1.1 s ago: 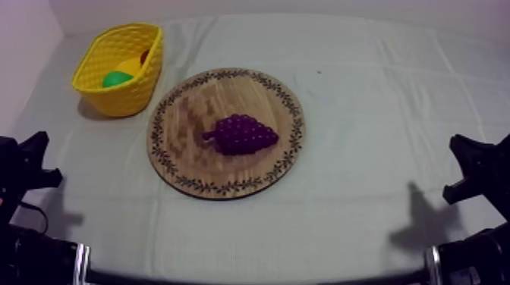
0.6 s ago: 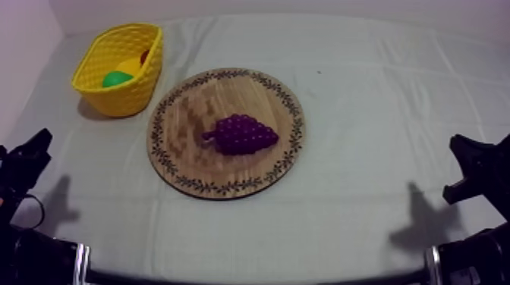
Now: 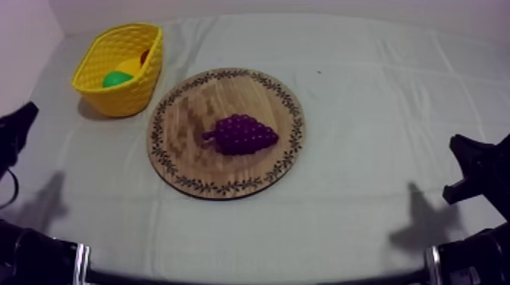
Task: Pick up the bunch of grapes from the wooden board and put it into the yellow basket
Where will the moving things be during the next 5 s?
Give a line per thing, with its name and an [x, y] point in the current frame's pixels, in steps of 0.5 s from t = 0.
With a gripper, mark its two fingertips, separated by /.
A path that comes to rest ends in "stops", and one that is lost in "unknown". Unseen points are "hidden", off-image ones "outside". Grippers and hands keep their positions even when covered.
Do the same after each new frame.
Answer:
purple bunch of grapes: [241, 135] [241, 135] [241, 135] [241, 135] [241, 135] [241, 135] [233, 127] [212, 109] [166, 62] [111, 17] [100, 36]
robot's left gripper: [39, 114]/[40, 114] [32, 31]/[32, 31] outside [210, 69]/[210, 70] [203, 77]/[231, 125] [217, 104]/[239, 151] [230, 114]/[249, 151] [228, 111]/[242, 138] [160, 71]/[179, 95] outside [94, 46]/[119, 48]

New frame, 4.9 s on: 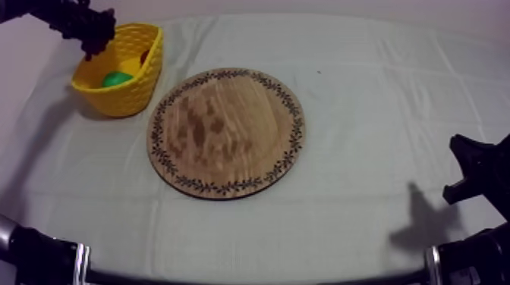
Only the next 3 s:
purple bunch of grapes: [98, 34] [106, 44] [119, 68] [126, 68] stops
robot's left gripper: [91, 36]/[117, 38] [98, 47]/[126, 50] [85, 25]/[105, 26] [52, 15]/[53, 15] [44, 105]/[44, 105] [49, 139]/[49, 139] [49, 137]/[49, 137]

